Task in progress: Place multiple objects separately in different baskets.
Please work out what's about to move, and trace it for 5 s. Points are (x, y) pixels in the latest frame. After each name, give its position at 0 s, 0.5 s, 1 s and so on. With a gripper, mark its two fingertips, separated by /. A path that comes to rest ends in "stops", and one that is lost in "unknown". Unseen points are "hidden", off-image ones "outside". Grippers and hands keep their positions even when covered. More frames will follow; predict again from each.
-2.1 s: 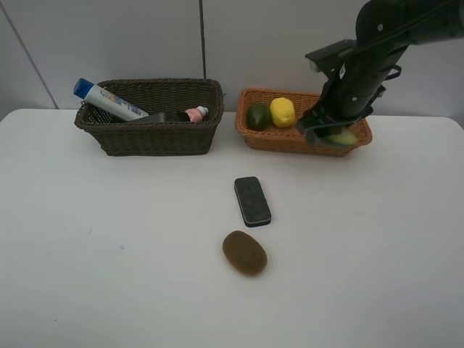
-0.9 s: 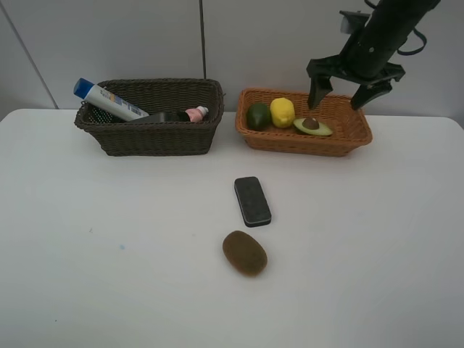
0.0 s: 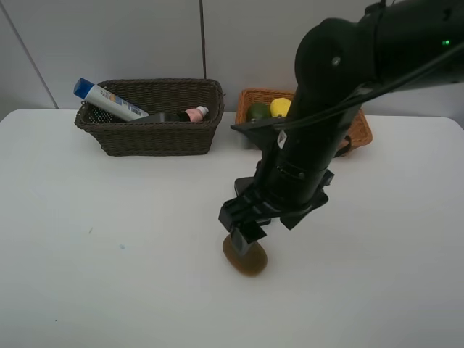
brown kiwi: (245, 253) (245, 253) (245, 255) (255, 215) (299, 133) (337, 93) (339, 110) (338, 124) stops
black robot gripper: (242, 252)/(289, 228) (222, 266)/(270, 238) (230, 276)/(266, 252) (241, 229)/(271, 212) (284, 143)/(315, 134) (323, 101)/(352, 99) (328, 113)/(361, 113) (322, 136)/(365, 137) (298, 171)/(347, 168) (228, 204)/(275, 192) (224, 206)/(268, 192)

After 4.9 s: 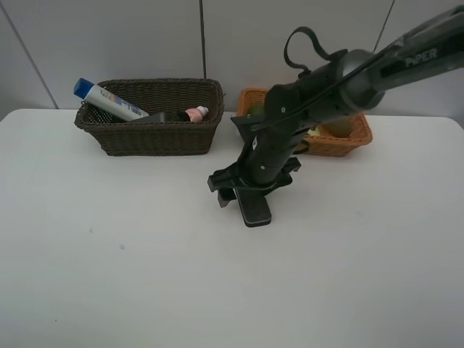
black rectangular eraser: (252, 202) (250, 203) (247, 204) (249, 195) (212, 75) (186, 48) (171, 75) (156, 102) (148, 117) stops
black robot gripper: (223, 206)/(269, 191) (227, 206)/(264, 194) (231, 207)/(260, 197) (235, 196)/(262, 187) (198, 83)/(227, 80) (210, 57)/(241, 56) (269, 70)/(306, 72) (328, 84)/(372, 88) (359, 91)/(406, 96) outside outside

